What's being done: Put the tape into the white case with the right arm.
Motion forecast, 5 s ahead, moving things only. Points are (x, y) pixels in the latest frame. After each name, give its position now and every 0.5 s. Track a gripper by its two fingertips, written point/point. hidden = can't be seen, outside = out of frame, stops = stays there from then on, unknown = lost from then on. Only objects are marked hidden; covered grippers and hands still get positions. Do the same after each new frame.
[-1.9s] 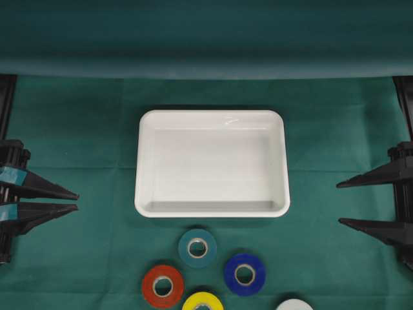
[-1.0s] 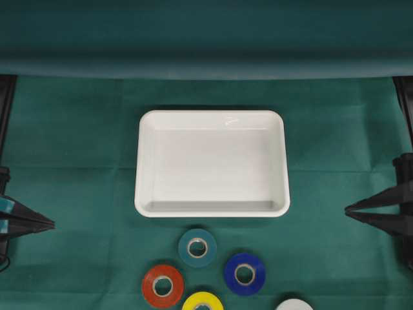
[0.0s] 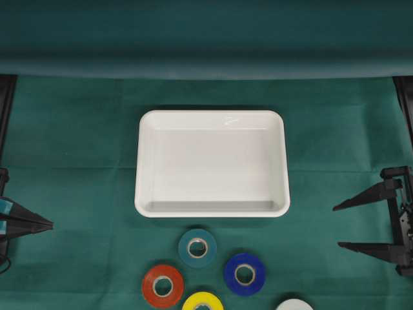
teal tape roll: (197, 248) (197, 248) (197, 248) (197, 248) (197, 248) (197, 248) (197, 248) (197, 248) (197, 246) (191, 249) (185, 241)
right gripper: (333, 209)/(338, 243) (322, 210)/(327, 245) (279, 216)/(283, 251) (233, 223)/(238, 256) (206, 227)/(209, 261) (202, 233)/(207, 266) (197, 240)/(205, 271) (194, 245)/(201, 276) (193, 247)/(200, 268) (189, 256)/(193, 272) (184, 248)/(189, 264)

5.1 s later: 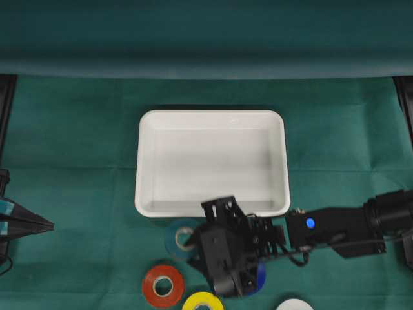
teal tape roll: (185, 238) (174, 171) (172, 135) (173, 135) (172, 140) (171, 145) stops
right gripper: (183, 245)/(188, 262) (172, 178)/(173, 193) (168, 141)/(167, 156) (176, 141)/(175, 157) (207, 143)/(207, 168) (239, 146)/(239, 178) (278, 157)/(276, 191) (302, 166)/(298, 200) (300, 184)/(300, 220) (298, 227)/(306, 264) (298, 238)/(307, 275)

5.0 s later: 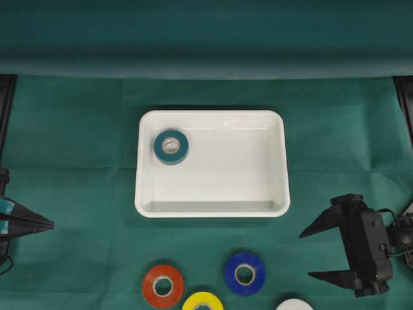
yellow tape roll: (203, 309) (203, 309) (203, 309) (203, 309) (203, 309) (203, 309) (203, 309) (204, 309) (205, 303) (208, 269) (211, 217)
right gripper: (299, 237)/(308, 274) (284, 250)/(295, 287) (246, 278)/(259, 302) (209, 307)/(224, 309) (199, 309)/(212, 309) (199, 309)/(211, 309) (199, 309)/(209, 309) (200, 309)/(208, 309) (203, 309)/(210, 309) (207, 277)/(212, 280) (210, 223)/(214, 232)

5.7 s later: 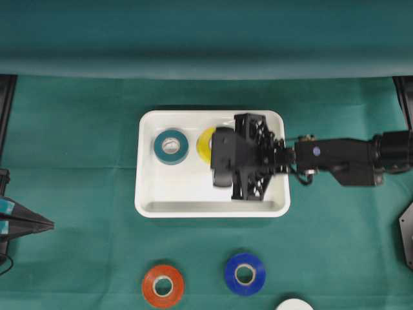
right gripper: (215, 150)/(216, 165) (215, 143)/(216, 158) (217, 148)/(218, 167) (224, 142)/(225, 170) (273, 152)/(271, 184) (301, 164)/(300, 197) (309, 191)/(313, 225) (309, 230)/(321, 264) (306, 248)/(320, 281) (299, 251)/(312, 286) (275, 265)/(290, 294)

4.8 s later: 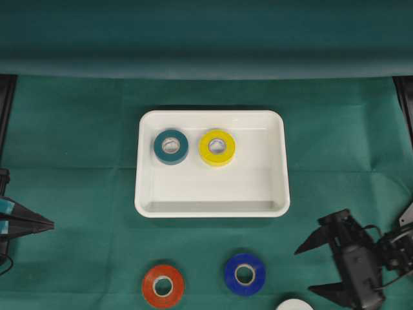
right gripper: (294, 253)/(308, 288) (245, 283)/(260, 304) outside outside outside outside outside outside outside outside (163, 249)/(167, 265)

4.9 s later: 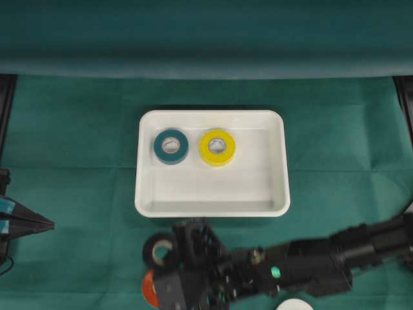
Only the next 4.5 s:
black tape roll: (163, 253) (169, 205) (173, 177) (175, 185) stops
right gripper: (161, 260)/(166, 276) (168, 210)/(171, 226) (171, 183)/(173, 199) (174, 183)/(176, 207) (193, 177)/(195, 207) (258, 174)/(256, 209) (309, 187)/(308, 221) (331, 190)/(330, 224) (332, 208)/(335, 243) (333, 226)/(340, 261)

